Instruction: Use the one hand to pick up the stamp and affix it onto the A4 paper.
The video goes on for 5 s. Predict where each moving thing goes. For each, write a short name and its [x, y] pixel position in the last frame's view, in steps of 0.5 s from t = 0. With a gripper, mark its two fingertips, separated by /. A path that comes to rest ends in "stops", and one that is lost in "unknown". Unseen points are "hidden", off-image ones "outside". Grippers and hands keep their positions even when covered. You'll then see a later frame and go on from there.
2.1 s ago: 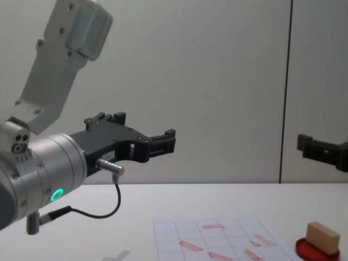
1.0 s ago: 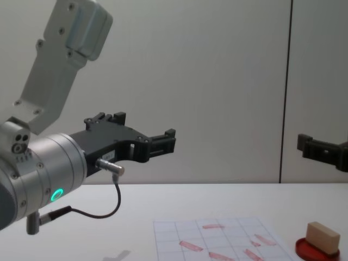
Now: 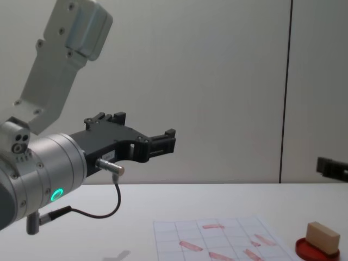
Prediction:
robot's right gripper: [320, 165]/outside [336, 191]/outside outside outside [337, 214]/outside [322, 224]/outside [313, 229]/[346, 219] [305, 230]/[338, 222] [301, 234]/[334, 226] [302, 237]/[330, 230] [309, 236]/[323, 232]

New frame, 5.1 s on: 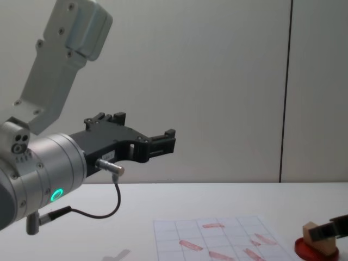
wooden block stamp: [319, 239] [319, 240] [318, 240] [311, 229] [304, 217] [300, 207] [306, 203] [291, 201] [259, 210] [236, 226] [230, 230]
robot's right gripper: [311, 236]/[321, 233] [313, 235]/[321, 233] [311, 236]/[319, 234] [308, 222]/[316, 218] [299, 205]/[307, 201] [294, 205]/[301, 201] [304, 198]/[312, 195] [286, 194]/[293, 191] [254, 204]/[260, 202] [232, 221]/[238, 219] [226, 227]/[232, 224]

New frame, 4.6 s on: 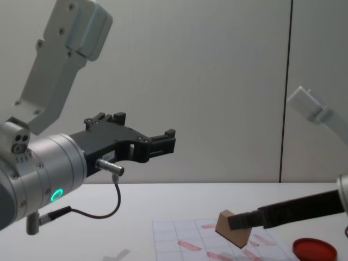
wooden block stamp: [233, 229] [229, 230] [224, 226] [222, 228] [224, 231] [226, 234] [227, 237] [227, 241] [230, 241] [232, 241] [232, 232]
robot's right gripper: [230, 224]/[236, 221] [226, 227]/[232, 223] [220, 221]/[226, 218] [218, 224]/[224, 221] [220, 222]/[226, 220] [221, 225]/[228, 223] [223, 234]/[229, 231] [223, 238]/[229, 235] [224, 240]/[231, 238] [228, 249]/[235, 246] [228, 243]/[234, 241]

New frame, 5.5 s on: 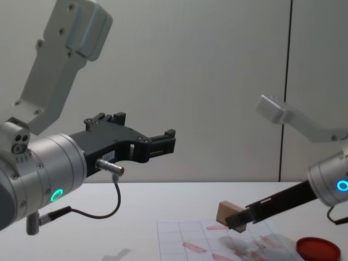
wooden block stamp: [232, 216] [246, 213] [271, 217] [303, 223] [323, 218] [344, 214] [346, 213] [343, 214] hidden hidden hidden
robot's right gripper: [228, 224]/[234, 221] [240, 215]/[246, 212] [265, 228]/[272, 225] [299, 231]/[307, 228] [326, 220]/[336, 217] [346, 218]/outside [345, 221]/outside [337, 220]/[346, 219] [325, 222]/outside [318, 221]/outside [312, 197]/outside

